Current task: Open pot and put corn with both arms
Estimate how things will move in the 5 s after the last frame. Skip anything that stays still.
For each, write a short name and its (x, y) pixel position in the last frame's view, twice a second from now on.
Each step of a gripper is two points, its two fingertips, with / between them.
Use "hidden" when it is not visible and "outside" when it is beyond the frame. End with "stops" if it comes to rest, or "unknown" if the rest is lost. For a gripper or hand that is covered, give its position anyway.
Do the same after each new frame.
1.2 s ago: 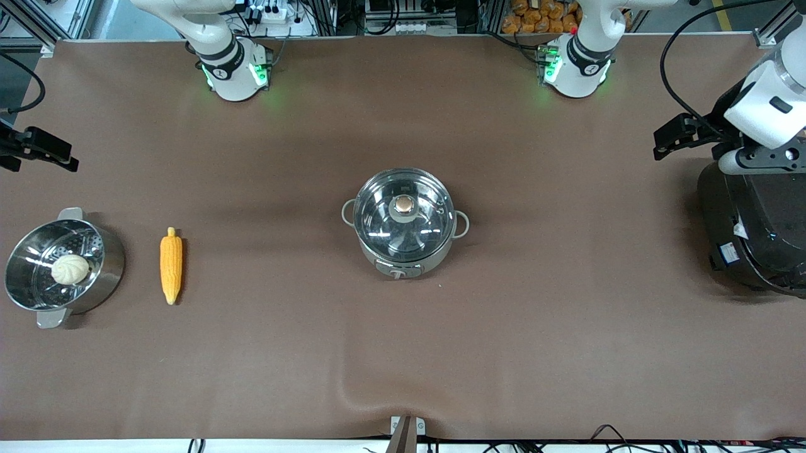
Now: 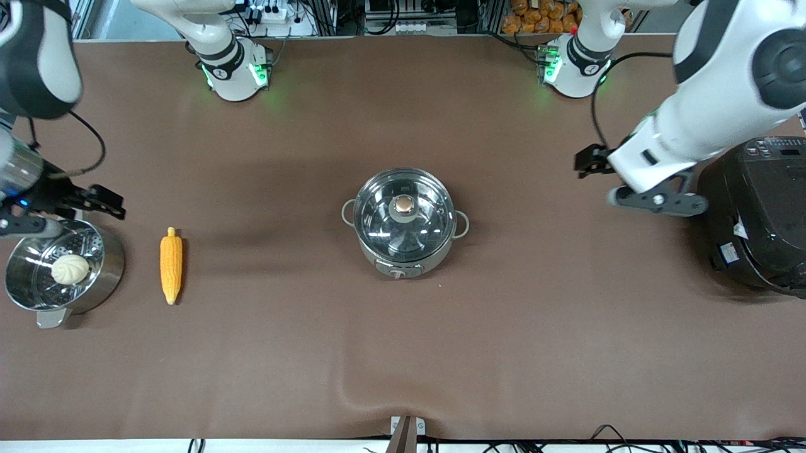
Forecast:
yellow corn cob: (171, 266) (171, 266) (171, 266) (171, 266) (171, 267) (181, 266) (253, 248) (349, 221) (378, 224) (401, 226) (405, 223)
glass pot lid with knob: (403, 213) (403, 213) (403, 213) (403, 213) (403, 213) (422, 218) (518, 238) (606, 258) (577, 262) (555, 266) (555, 266)
robot's left gripper: (581, 175)/(629, 181) (466, 191)/(509, 194) (391, 197)/(430, 195) (382, 205)/(419, 203) (390, 211)/(412, 208) (395, 213)/(415, 209) (533, 241)/(554, 229) (614, 263)/(634, 254) (566, 267)/(583, 260) (558, 265)/(579, 258) (575, 258)/(610, 245)
robot's right gripper: (77, 217)/(122, 216) (125, 253)/(163, 251) (140, 260)/(174, 254) (160, 264)/(184, 258) (164, 265)/(178, 260) (173, 266)/(186, 260) (244, 246)/(259, 242) (371, 197)/(386, 195) (390, 211)/(404, 210) (381, 214)/(413, 212) (315, 232)/(356, 232)

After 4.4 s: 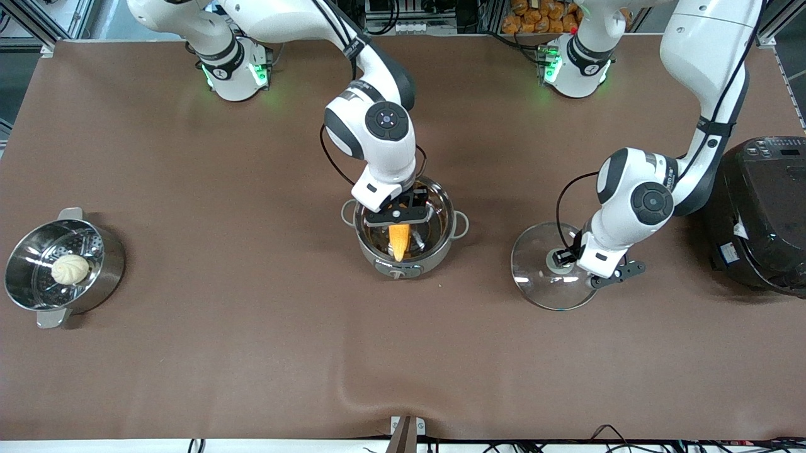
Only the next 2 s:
robot's left gripper: (559, 264)/(577, 258) (565, 264)/(598, 252) (610, 228)/(653, 218) (668, 157)/(723, 156) (675, 120)/(734, 121)
robot's right gripper: (384, 215)/(409, 213) (352, 225)/(390, 223) (204, 234)/(249, 240) (87, 204)/(136, 205) (23, 156)/(78, 155)

